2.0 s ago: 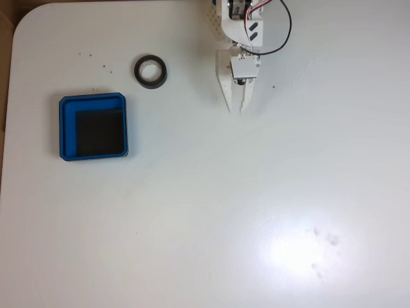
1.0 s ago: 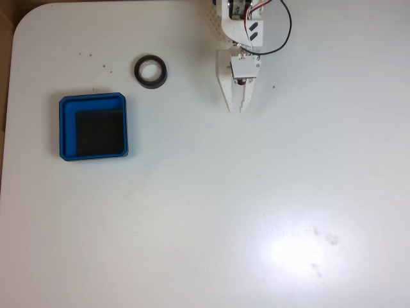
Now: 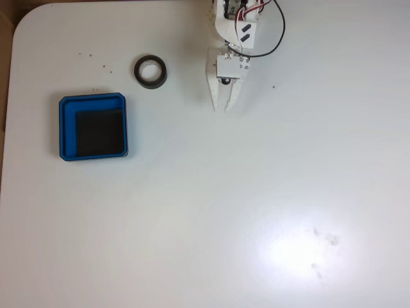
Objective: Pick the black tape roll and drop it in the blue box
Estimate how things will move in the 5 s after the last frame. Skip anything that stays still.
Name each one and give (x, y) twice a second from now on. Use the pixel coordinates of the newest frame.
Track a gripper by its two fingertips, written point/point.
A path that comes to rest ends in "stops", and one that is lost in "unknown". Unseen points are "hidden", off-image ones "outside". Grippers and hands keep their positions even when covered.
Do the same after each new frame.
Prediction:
gripper: (220, 115)/(221, 116) (181, 104)/(182, 104) (156, 88)/(156, 88) (143, 75)/(143, 76) (137, 68)/(137, 68) (136, 66)/(136, 66) (137, 69)/(137, 70) (125, 74)/(125, 75) (123, 78)/(123, 78) (121, 77)/(122, 78) (113, 79)/(113, 80)

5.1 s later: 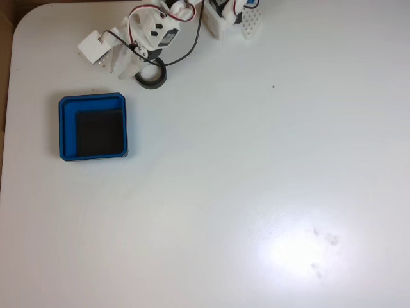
gripper: (111, 80)/(112, 81) (125, 73)/(125, 74) (159, 76)/(159, 77) (154, 86)/(155, 87) (151, 81)/(152, 94) (154, 81)/(151, 94) (143, 92)/(140, 105) (149, 92)/(146, 105) (148, 92)/(144, 105) (148, 92)/(146, 98) (148, 92)/(147, 93)

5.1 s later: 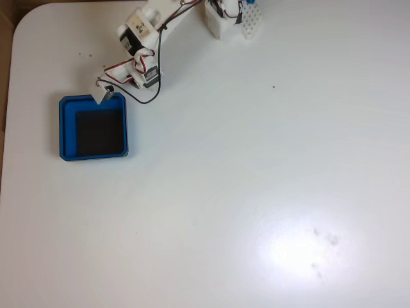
black tape roll: (143, 73) (126, 67) (96, 59) (80, 83) (87, 102) (93, 111) (92, 116) (90, 119) (93, 121) (99, 129) (104, 135)
gripper: (147, 92)/(146, 93) (131, 88)/(131, 89) (106, 81)/(106, 82) (80, 102)/(80, 103) (99, 121)/(99, 122) (102, 125)/(102, 126) (99, 134)/(99, 135) (99, 134)/(99, 135) (99, 134)/(98, 139) (99, 135)/(97, 144) (99, 135)/(97, 144)

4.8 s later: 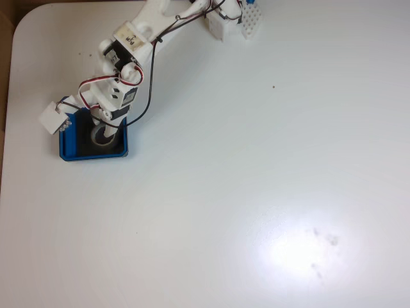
gripper: (99, 135)/(97, 144) (96, 133)/(94, 142) (104, 113)/(102, 121) (122, 95)/(121, 103) (141, 82)/(140, 89) (153, 77)/(153, 84) (157, 77)/(157, 82) (164, 84)/(166, 89) (206, 106)/(212, 110) (239, 110)/(248, 111) (243, 108)/(244, 109)

